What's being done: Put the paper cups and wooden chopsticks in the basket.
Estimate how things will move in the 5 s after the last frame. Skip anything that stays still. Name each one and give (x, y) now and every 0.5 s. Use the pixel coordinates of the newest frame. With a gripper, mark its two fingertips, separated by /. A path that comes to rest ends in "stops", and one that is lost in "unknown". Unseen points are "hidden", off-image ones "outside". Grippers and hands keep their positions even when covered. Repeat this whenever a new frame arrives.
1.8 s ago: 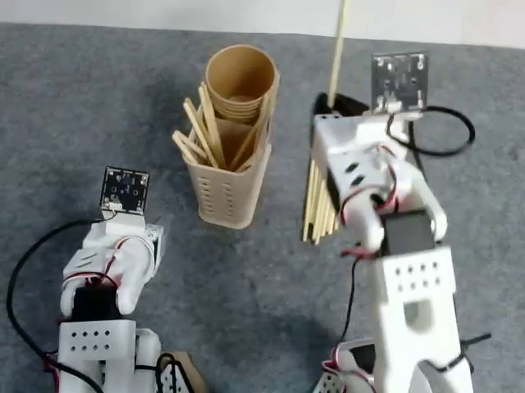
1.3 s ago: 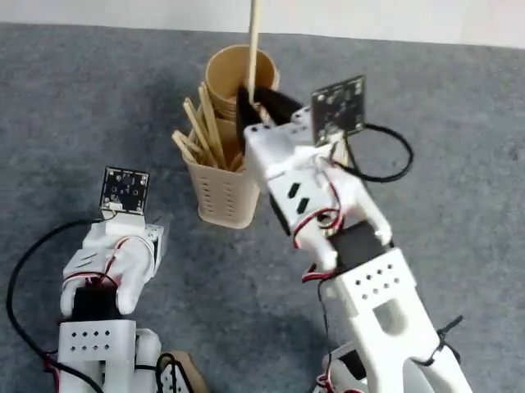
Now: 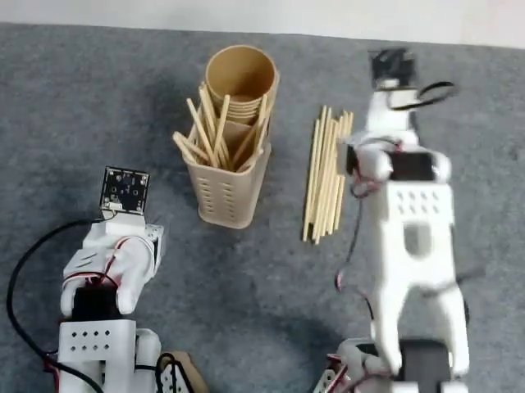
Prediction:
wooden chopstick: (338, 174) (340, 174) (344, 174) (358, 141) (360, 77) (300, 52) (230, 59) (219, 85) (211, 110) stops
wooden chopstick: (343, 172) (345, 172) (348, 172) (362, 140) (362, 77) (303, 52) (235, 59) (222, 87) (217, 144) stops
wooden chopstick: (336, 177) (341, 177) (347, 178) (363, 158) (363, 109) (310, 77) (248, 72) (242, 97) (241, 80) (187, 140) (144, 188)
right gripper: (351, 149)/(373, 149) (343, 173)/(365, 173) (341, 187)/(358, 187) (352, 168)/(363, 168) (348, 117)/(361, 116) (291, 78)/(308, 76) (227, 93)/(247, 91) (221, 128)/(238, 119) (218, 121)/(239, 110) (299, 133)/(322, 127) (358, 161)/(383, 160)

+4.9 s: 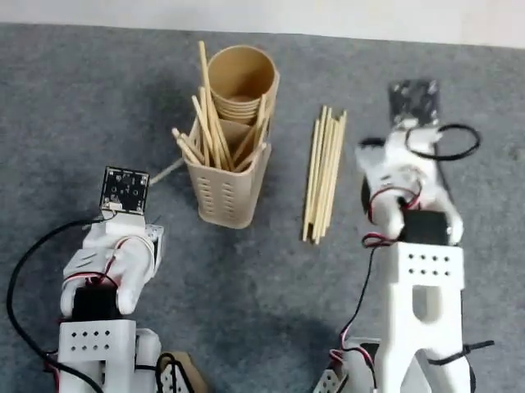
wooden chopstick: (144, 188) (144, 188) (144, 188) (144, 188) (136, 175) (113, 117) (151, 86) (205, 64) (215, 103) (225, 143) (231, 166)
left gripper: (153, 216)/(162, 215) (97, 204)/(119, 207) (95, 192)/(115, 209) (112, 179)/(130, 198) (123, 174)/(131, 180) (105, 122)/(111, 126) (142, 102)/(148, 104) (194, 92)/(202, 93) (199, 95)/(213, 98) (203, 98)/(224, 102) (161, 125)/(189, 128)
right gripper: (364, 142)/(389, 140) (341, 212)/(361, 211) (337, 225)/(355, 223) stops

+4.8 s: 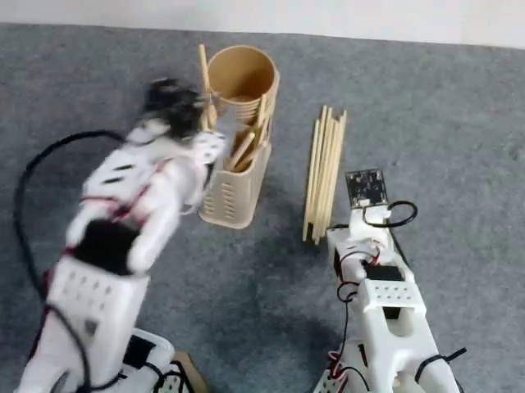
left gripper: (205, 100)/(231, 105) (94, 162)/(126, 162) (117, 192)/(138, 192) (121, 196)/(141, 195) stops
right gripper: (337, 225)/(355, 223) (337, 225)/(355, 223) (339, 173)/(360, 171) (323, 180)/(344, 177) (325, 185)/(344, 183) (328, 191)/(344, 189) (332, 186)/(349, 185) (329, 194)/(346, 193) (322, 200)/(339, 198) (326, 203)/(340, 201) (333, 204)/(341, 204)

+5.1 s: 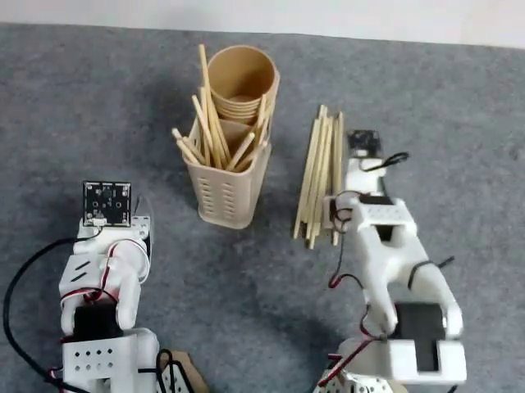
wooden chopstick: (339, 173) (375, 92) (345, 156) (345, 164) (345, 172) (345, 180) (346, 177) (350, 141) (344, 64) (286, 67) (228, 69)
wooden chopstick: (336, 183) (336, 183) (336, 183) (337, 183) (337, 183) (338, 183) (340, 179) (349, 151) (341, 89) (286, 90) (232, 91)
right gripper: (335, 205)/(341, 205) (357, 165)/(367, 166) (340, 211)/(347, 210) (337, 210)/(347, 209) (335, 209)/(348, 208) (332, 208)/(348, 207) (335, 207)/(346, 206) (342, 184)/(351, 184) (330, 126)/(342, 127) (280, 120)/(291, 119) (229, 114)/(241, 112)

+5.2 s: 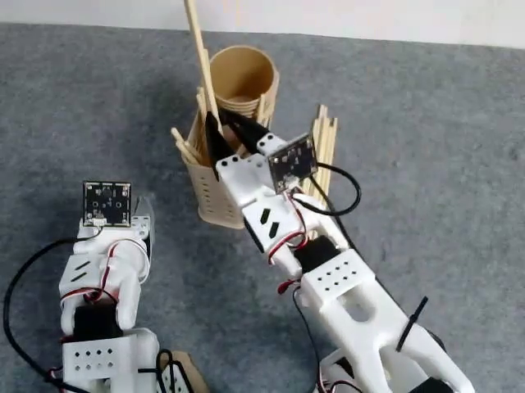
wooden chopstick: (212, 114) (194, 116) stops
wooden chopstick: (205, 70) (220, 142) stops
wooden chopstick: (210, 92) (216, 145) stops
wooden chopstick: (327, 177) (327, 177) (327, 177) (327, 177) (327, 177) (327, 177) (326, 178) (327, 121) (329, 64) (253, 52) (228, 55)
wooden chopstick: (322, 188) (322, 188) (322, 188) (322, 188) (322, 188) (322, 188) (322, 190) (315, 184) (308, 179) stops
right gripper: (209, 111)/(221, 109) (214, 117)/(231, 109) (281, 158)/(300, 153) (325, 183)/(344, 181) (331, 184)/(347, 183) (326, 184)/(340, 183) (320, 187)/(330, 185) (319, 148)/(329, 147) (317, 109)/(329, 109) (246, 81)/(259, 78) (224, 83)/(237, 78)

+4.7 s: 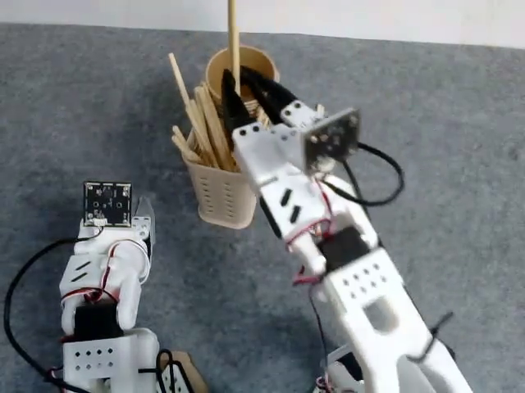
wooden chopstick: (194, 116) (194, 116) (195, 117) (195, 117) (200, 117) (213, 117) (198, 117) stops
wooden chopstick: (235, 49) (224, 59) (220, 142) (220, 142) (222, 144) (227, 149) (224, 145) stops
left gripper: (122, 196)/(143, 195) (124, 196)/(144, 195) (116, 187)/(139, 186) (101, 150)/(131, 149) (115, 107)/(148, 107) (164, 89)/(196, 93) (147, 59)/(177, 61) (145, 49)/(175, 50) (126, 65)/(160, 65) (106, 82)/(144, 81) (107, 126)/(147, 125)
right gripper: (227, 70)/(241, 67) (222, 92)/(235, 85) (268, 126)/(290, 119) (333, 185)/(356, 181) (332, 223)/(352, 220) (331, 228)/(349, 224) (331, 228)/(349, 225) (332, 228)/(350, 225) (333, 227)/(352, 224) (335, 226)/(355, 222) (330, 224)/(351, 221)

